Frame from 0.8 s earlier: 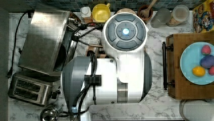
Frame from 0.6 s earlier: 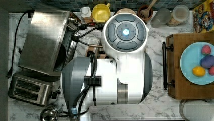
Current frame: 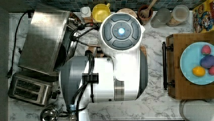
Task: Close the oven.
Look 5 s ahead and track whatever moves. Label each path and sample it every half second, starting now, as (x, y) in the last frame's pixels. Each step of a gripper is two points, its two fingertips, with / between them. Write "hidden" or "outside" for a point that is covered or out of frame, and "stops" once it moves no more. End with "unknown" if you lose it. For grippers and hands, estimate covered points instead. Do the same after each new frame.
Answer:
gripper: (117, 51)/(113, 51) (112, 62)/(108, 62) (105, 68)/(102, 67) (105, 67)/(102, 66) (107, 65)/(105, 64) (105, 69)/(103, 68) (105, 62)/(103, 61) (99, 62)/(97, 62) (99, 62)/(97, 61) (99, 62)/(97, 61) (97, 62)/(95, 61)

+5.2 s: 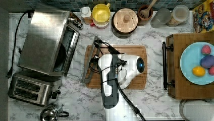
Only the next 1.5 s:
glass toaster oven door: (82, 57) (77, 55) (71, 53) (66, 51)
gripper: (96, 61)/(94, 60) (86, 57)/(83, 56) (67, 51)/(64, 51) (57, 55)/(54, 55)

